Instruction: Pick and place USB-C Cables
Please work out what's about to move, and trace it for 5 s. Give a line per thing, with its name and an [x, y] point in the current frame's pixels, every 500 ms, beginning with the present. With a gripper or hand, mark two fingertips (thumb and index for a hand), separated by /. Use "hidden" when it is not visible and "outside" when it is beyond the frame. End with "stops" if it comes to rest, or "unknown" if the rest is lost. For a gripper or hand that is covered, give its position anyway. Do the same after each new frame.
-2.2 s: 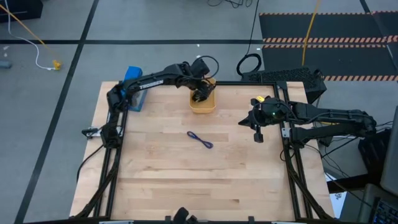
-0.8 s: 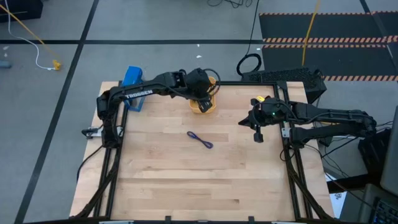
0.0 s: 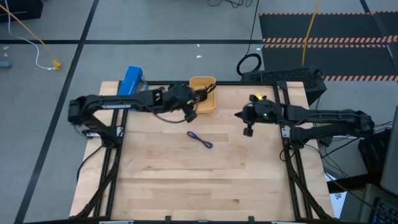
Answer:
black cable: [207, 90] [207, 90] [206, 91] [206, 92] [204, 92] [201, 91] stops
human hand: outside outside outside [233, 221]/[226, 207] [232, 220]/[225, 205] [231, 222]/[226, 212] [231, 223]/[229, 218] outside outside outside outside
robot's left gripper: [193, 96]/[196, 102] [180, 97]/[183, 103] stops
robot's right gripper: [235, 114]/[235, 114] [219, 94]/[219, 94] [213, 87]/[212, 84] [211, 93]/[209, 87] [211, 89]/[210, 86] [206, 84]/[206, 84] [206, 82]/[206, 82] [203, 83]/[204, 83] [202, 89]/[203, 89] [202, 94]/[204, 93] [203, 99]/[206, 96]

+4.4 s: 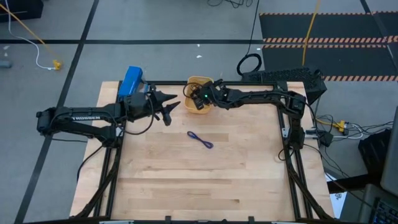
robot's left gripper: [178, 96]/[181, 102] [178, 97]/[181, 103] [179, 97]/[181, 103] [179, 97]/[181, 103] [179, 97]/[181, 103] [179, 97]/[182, 103] [180, 100]/[182, 106] [180, 102]/[182, 108] [181, 114]/[182, 121] [180, 122]/[181, 130] [183, 129]/[184, 137]
robot's right gripper: [202, 94]/[204, 93] [202, 98]/[205, 95] [205, 97]/[206, 96] [201, 98]/[201, 98] [204, 96]/[204, 96] [228, 96]/[228, 96] [252, 109]/[252, 109] [247, 123]/[247, 123] [240, 128]/[240, 128] stops

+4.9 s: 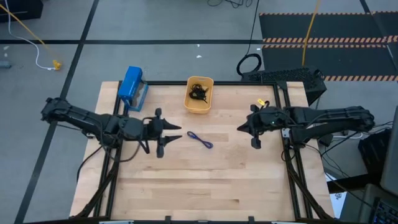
robot's left gripper: [182, 128]/[182, 136] [191, 137]/[191, 145] [185, 128]/[185, 135] [178, 127]/[178, 134] [182, 126]/[181, 133] [192, 131]/[190, 137] [200, 133]/[198, 139] [202, 136]/[201, 141] [200, 137]/[198, 143] [199, 140]/[199, 141] [196, 139]/[196, 139]

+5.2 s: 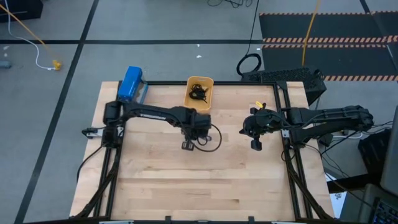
purple cable: [198, 134] [197, 111] [198, 88] [196, 80] [194, 85] [193, 91] [192, 93] [191, 94] stops
robot's left gripper: [196, 135]/[195, 136] [195, 114]/[195, 115] [200, 85]/[201, 86] [194, 81]/[195, 81] [194, 86]/[195, 86] [194, 91]/[195, 91] [193, 93]/[194, 93] [192, 92]/[194, 93] [191, 89]/[194, 90] [189, 83]/[192, 85] [178, 99]/[179, 103]

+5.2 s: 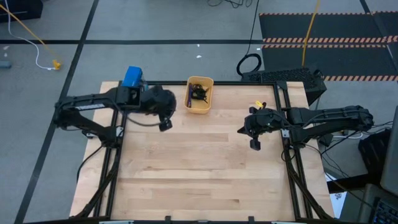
robot's left gripper: [175, 107]/[175, 109] [173, 123]/[173, 123] [167, 127]/[167, 127] [168, 132]/[168, 133] [167, 135]/[167, 135] [167, 137]/[167, 137] [166, 137]/[166, 138] [166, 137]/[166, 137] [166, 136]/[166, 137] [164, 136]/[164, 136] [159, 135]/[159, 135]
robot's right gripper: [237, 131]/[237, 131] [234, 129]/[234, 129] [235, 126]/[235, 126] [240, 129]/[240, 129] [241, 130]/[241, 130] [241, 133]/[241, 133] [242, 133]/[242, 133] [245, 132]/[245, 132] [248, 132]/[248, 132] stops

